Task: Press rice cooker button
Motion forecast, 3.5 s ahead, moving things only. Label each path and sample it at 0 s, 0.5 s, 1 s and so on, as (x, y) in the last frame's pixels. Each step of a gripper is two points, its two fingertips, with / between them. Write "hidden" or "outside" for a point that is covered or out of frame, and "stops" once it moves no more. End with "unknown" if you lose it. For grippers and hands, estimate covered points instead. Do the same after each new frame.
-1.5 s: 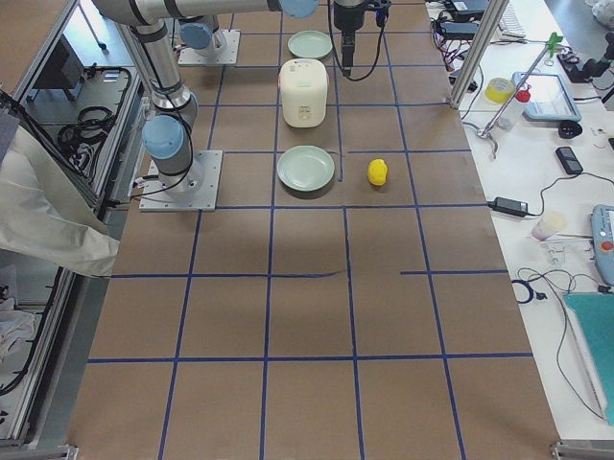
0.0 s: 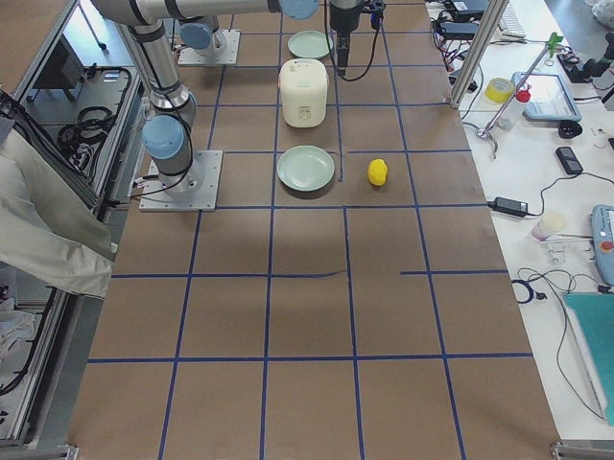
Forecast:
cream rice cooker lid: (303, 74) (303, 74) (303, 74) (303, 74) (303, 61) (302, 48) (303, 41) (304, 40)
black robot gripper: (342, 77)/(342, 74) (325, 78)/(325, 75) (310, 79)/(310, 76) (304, 84)/(304, 81) (313, 81)/(313, 78) (323, 77)/(323, 74) (336, 77)/(336, 74) (347, 80)/(347, 77)

